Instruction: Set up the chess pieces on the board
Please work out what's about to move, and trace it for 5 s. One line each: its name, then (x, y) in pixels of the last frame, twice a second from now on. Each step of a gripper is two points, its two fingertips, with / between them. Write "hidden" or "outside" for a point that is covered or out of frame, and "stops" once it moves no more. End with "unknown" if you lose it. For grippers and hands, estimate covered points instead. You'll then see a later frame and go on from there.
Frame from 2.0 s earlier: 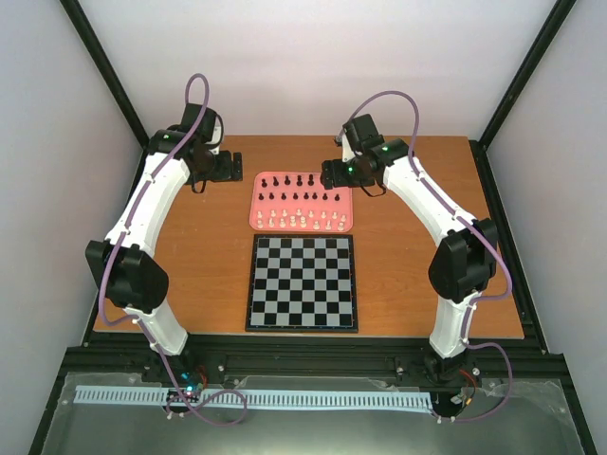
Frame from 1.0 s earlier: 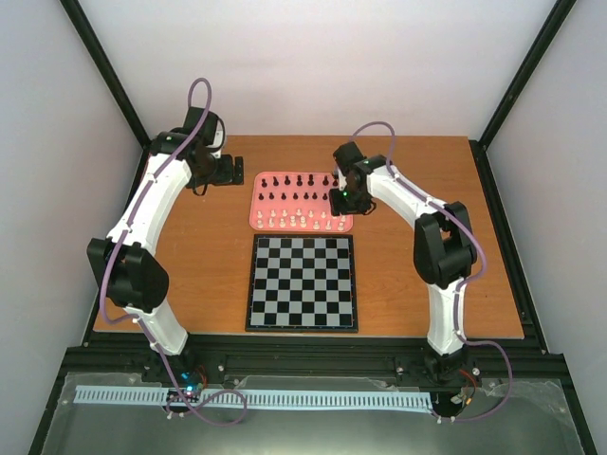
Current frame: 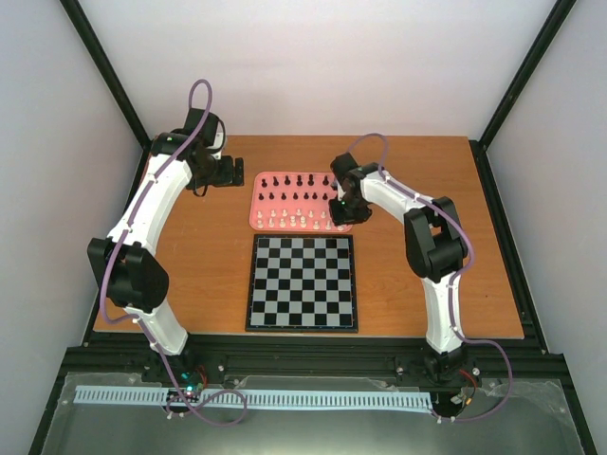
white chess rook: (340, 226) (340, 226) (340, 226) (340, 226) (341, 221) (344, 222) (341, 236) (341, 240) stops
robot's right gripper: (335, 225)/(345, 224) (336, 224)/(344, 223) (337, 225)/(343, 224) (339, 226)/(340, 226) (340, 222)/(341, 222) (346, 222)/(347, 222) (343, 237)/(344, 237) (343, 236)/(344, 236) (341, 240)/(342, 239) (340, 241)/(343, 240) (335, 242)/(347, 239)

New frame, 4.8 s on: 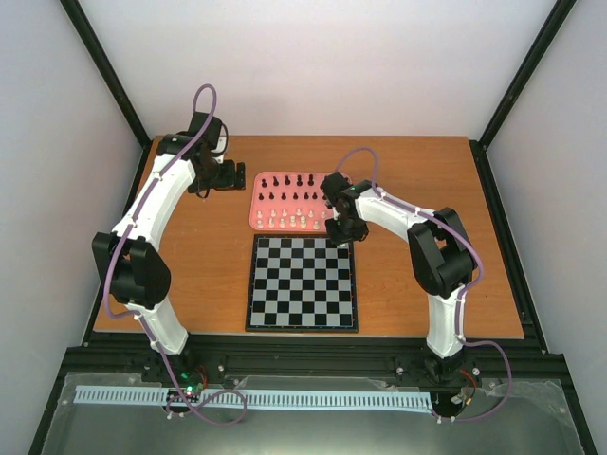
white chess knight: hidden (328, 225) (328, 225) (328, 225) (328, 225) (328, 225) (328, 225) (328, 225) (332, 217) (342, 232) (346, 248)
robot's right gripper: (337, 242)/(346, 240) (325, 216)/(339, 213) (321, 215)/(330, 213) (324, 221)/(332, 219) (326, 226)/(334, 225) (324, 222)/(329, 221) (325, 223)/(329, 222) (327, 223)/(327, 223) (330, 209)/(330, 209) (345, 232)/(345, 232) (346, 244)/(346, 244)

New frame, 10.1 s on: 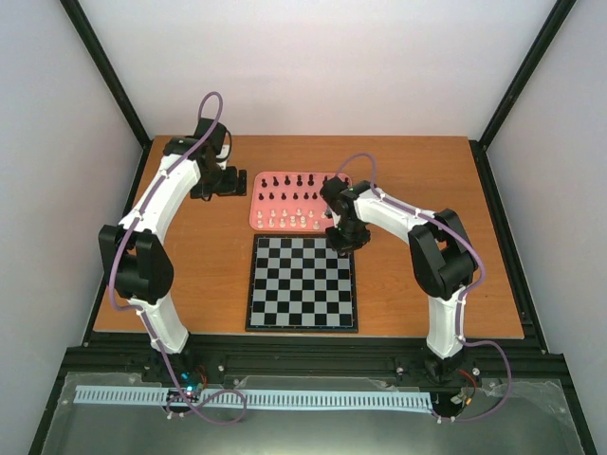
white chess bishop: (316, 225) (316, 225) (316, 225) (316, 225) (316, 225) (316, 225) (316, 225) (316, 224) (319, 219) (335, 222) (346, 257)
robot's right gripper: (340, 253)/(345, 252) (335, 249)/(348, 246) (313, 201)/(335, 195) (312, 215)/(325, 211) (313, 222)/(325, 219) (311, 224)/(321, 222) (311, 223)/(318, 221) (313, 224)/(318, 223) (316, 223)/(317, 223) (333, 217)/(334, 217) (346, 257)/(346, 257)

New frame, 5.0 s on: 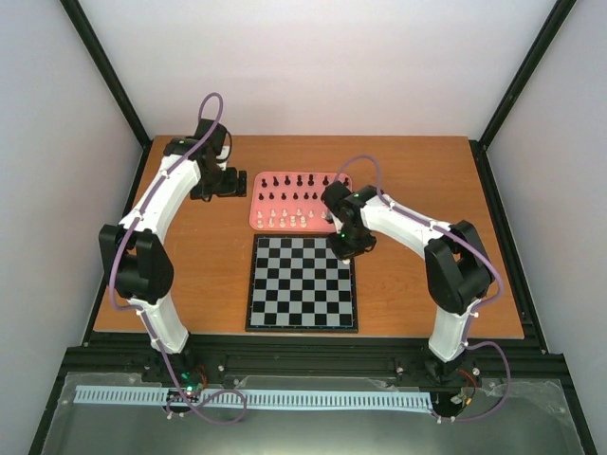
robot's right gripper: (345, 257)/(346, 257) (341, 257)/(341, 256) (343, 261)/(343, 261) (342, 260)/(343, 260) (337, 263)/(348, 259) (314, 212)/(331, 206) (299, 220)/(311, 216) (298, 220)/(308, 216) (296, 219)/(304, 216) (298, 220)/(305, 217) (301, 219)/(303, 219)

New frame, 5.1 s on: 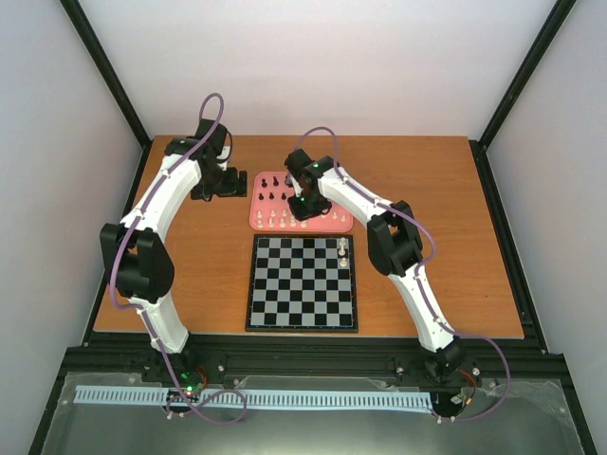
tall white chess piece: (303, 222) (312, 203) (349, 246) hidden hidden hidden hidden hidden hidden (342, 272) (342, 272)
robot's right gripper: (302, 219)/(303, 219) (310, 199)/(312, 198) (348, 243)/(349, 242) (347, 262)/(349, 261) (340, 261)/(342, 260) (339, 265)/(341, 264) (340, 268)/(342, 268) (341, 267)/(343, 267) (339, 270)/(347, 267) (325, 251)/(346, 241) (304, 208)/(321, 202)

